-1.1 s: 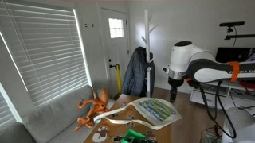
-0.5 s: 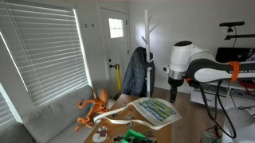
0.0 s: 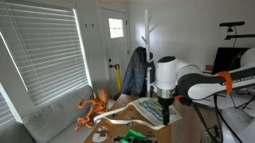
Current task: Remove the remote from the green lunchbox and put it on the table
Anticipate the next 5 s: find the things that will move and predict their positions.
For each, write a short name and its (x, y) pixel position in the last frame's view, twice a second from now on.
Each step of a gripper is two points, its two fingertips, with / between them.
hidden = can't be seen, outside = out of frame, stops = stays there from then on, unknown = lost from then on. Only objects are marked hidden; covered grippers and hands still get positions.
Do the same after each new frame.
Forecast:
black remote control: (143, 141) (143, 141) (143, 141) (143, 141) (143, 141) (143, 141) (143, 135) (144, 125) (145, 115) (143, 107) (143, 101)
gripper: (164, 111)/(165, 123) (158, 126)/(162, 141) (156, 131)/outside (153, 135)/outside (149, 138)/outside (148, 141)/outside (149, 136)/(147, 141) (153, 123)/(150, 128) (154, 114)/(150, 117) (152, 111)/(148, 114) (147, 102)/(142, 103)

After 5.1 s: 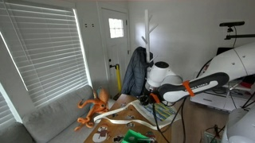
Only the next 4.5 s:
black remote control: (143, 100) (141, 99) (136, 96) (134, 94) (128, 95) (126, 99) (126, 105) stops
gripper: (147, 103)/(142, 104) (144, 103)/(139, 104) (137, 99)/(133, 98) (135, 99)/(131, 97) (129, 97)/(125, 94) (128, 97)/(125, 95) (127, 100)/(123, 99) (126, 102)/(122, 101) (125, 99)/(117, 95) (126, 97)/(117, 92)

